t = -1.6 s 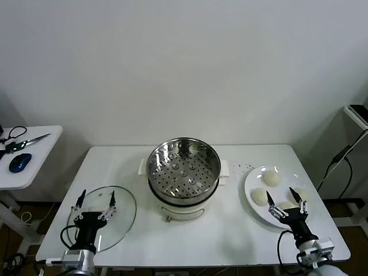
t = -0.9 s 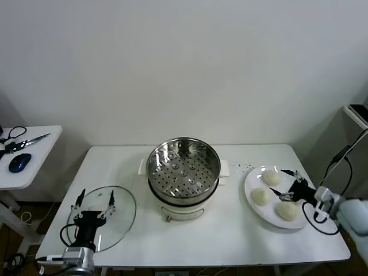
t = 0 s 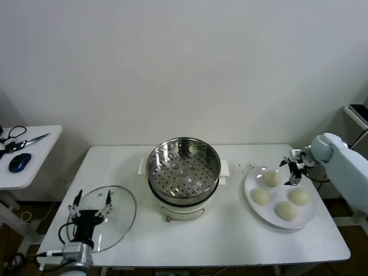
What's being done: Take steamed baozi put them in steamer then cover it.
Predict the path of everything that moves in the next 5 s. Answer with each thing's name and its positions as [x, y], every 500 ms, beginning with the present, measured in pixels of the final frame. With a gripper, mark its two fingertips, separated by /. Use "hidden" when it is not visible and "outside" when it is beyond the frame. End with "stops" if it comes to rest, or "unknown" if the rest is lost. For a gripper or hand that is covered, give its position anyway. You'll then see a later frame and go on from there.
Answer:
white baozi: [271, 178] [270, 173] [268, 169] [267, 164] [233, 154] [199, 143] [183, 153] [182, 159] stops
robot's left gripper: [81, 189]/[109, 190] [80, 190]/[107, 190] [79, 191]/[106, 191] [76, 192]/[104, 192] [79, 196]/[106, 196] [80, 195]/[108, 197] [81, 197]/[108, 198] [81, 198]/[108, 200] stops
robot's right gripper: [280, 170]/[284, 188] [272, 172]/[277, 190] [271, 173]/[276, 187] [260, 152]/[267, 166] [222, 126]/[236, 137] [185, 141]/[202, 144] [174, 157]/[192, 157] [172, 158]/[192, 158] [186, 140]/[207, 147] [246, 145]/[258, 164] [264, 178]/[271, 197]

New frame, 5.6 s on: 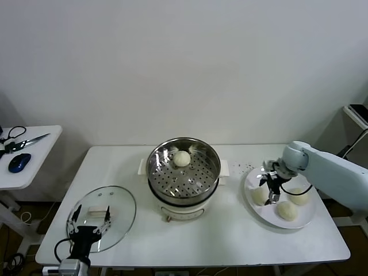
white baozi: [260, 196] [259, 181] [257, 166] [232, 143] [191, 139] [171, 160] [167, 174] stops
robot's left gripper: [81, 204]/[109, 205] [82, 205]/[109, 206] [83, 205]/[110, 206] [91, 202]/[117, 205] [95, 204]/[121, 208] [93, 203]/[119, 207] [95, 206]/[121, 209] [95, 205]/[121, 209] [95, 202]/[121, 206] [92, 204]/[118, 207] [92, 207]/[118, 211]
robot's right gripper: [261, 188]/[266, 207] [260, 189]/[264, 205] [258, 167]/[262, 183] [226, 128]/[229, 144] [182, 135]/[184, 152] [169, 161]/[172, 178] [167, 167]/[171, 186] [185, 153]/[190, 173] [244, 156]/[252, 177] [281, 190]/[289, 211] [290, 202]/[298, 223]

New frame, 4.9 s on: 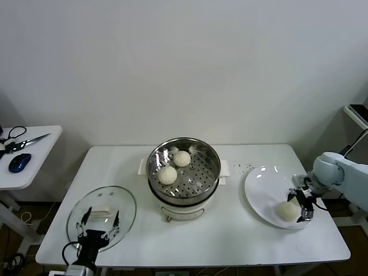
white baozi: [287, 210] [287, 210] [281, 197] [267, 178] [225, 153] [193, 173] [187, 188] stops
robot's left gripper: [92, 207]/[118, 210] [92, 209]/[119, 212] [92, 210]/[118, 213] [91, 211]/[118, 214] [89, 213]/[116, 216] [87, 212]/[114, 216] [86, 215]/[113, 218] [86, 216]/[113, 219] [89, 212]/[115, 215] [89, 208]/[116, 212] [87, 211]/[114, 215]
robot's right gripper: [290, 202]/[299, 223] [286, 202]/[294, 223] [285, 202]/[291, 218] [259, 164]/[272, 178] [208, 150]/[226, 157] [181, 178]/[201, 179] [178, 192]/[198, 190] [178, 179]/[201, 178] [220, 146]/[239, 159] [278, 163]/[287, 182] [300, 183]/[307, 203]

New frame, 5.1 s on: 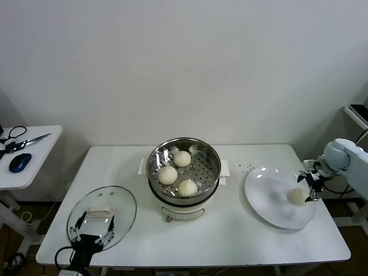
white baozi: [299, 196] [299, 196] [299, 194] [275, 171] [241, 139] [208, 149] [199, 165] [201, 171] stops
robot's left gripper: [87, 211]/[114, 215] [86, 213]/[113, 216] [86, 213]/[113, 217] [90, 213]/[116, 217] [98, 211]/[124, 216] [99, 207]/[126, 212] [98, 207]/[124, 212] [97, 207]/[123, 212] [98, 206]/[124, 211] [97, 204]/[123, 209] [93, 197]/[120, 202]
robot's right gripper: [301, 184]/[308, 204] [300, 189]/[305, 209] [299, 190]/[304, 206] [282, 159]/[285, 174] [240, 132]/[243, 148] [203, 144]/[207, 160] [200, 161]/[204, 177] [202, 163]/[206, 180] [201, 157]/[205, 175] [203, 146]/[207, 165] [210, 128]/[206, 149]

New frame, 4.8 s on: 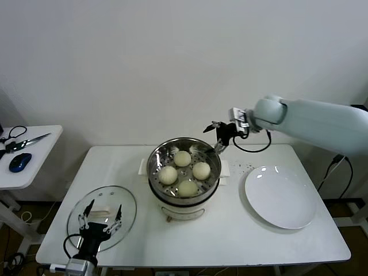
glass lid with white handle: [102, 219] [102, 219] [102, 219] [102, 219] [102, 219] [102, 219] [102, 215] [100, 200] [99, 184] [107, 170] [151, 166]
robot's left gripper: [94, 200]/[121, 204] [91, 194]/[118, 200] [88, 189]/[109, 202] [96, 195]/[101, 212] [100, 196]/[102, 212] [100, 188]/[103, 203] [100, 191]/[103, 199] [99, 188]/[99, 190] [85, 167]/[86, 169] [105, 143]/[106, 144] [151, 139]/[151, 141]
robot's right gripper: [206, 132]/[206, 153] [224, 128]/[213, 147] [252, 138]/[235, 150] [281, 166]/[261, 172] [291, 177]/[270, 182] [292, 180]/[271, 185] [291, 180]/[271, 185] [290, 179]/[269, 184] [289, 176]/[269, 182] [285, 176]/[265, 182] [289, 178]/[268, 184]

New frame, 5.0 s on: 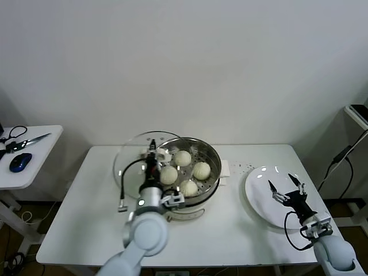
glass lid with white handle: [151, 166] [175, 164] [189, 163] [187, 165] [185, 167] stops
robot's left gripper: [151, 139]/[151, 141] [186, 139]/[186, 140] [186, 140]/[187, 142] [185, 141]/[185, 143] [185, 143]/[185, 145] [185, 144]/[185, 146] [186, 144]/[186, 146] [185, 143]/[186, 148] [180, 140]/[183, 156] [165, 143]/[173, 161] [121, 160]/[141, 174]

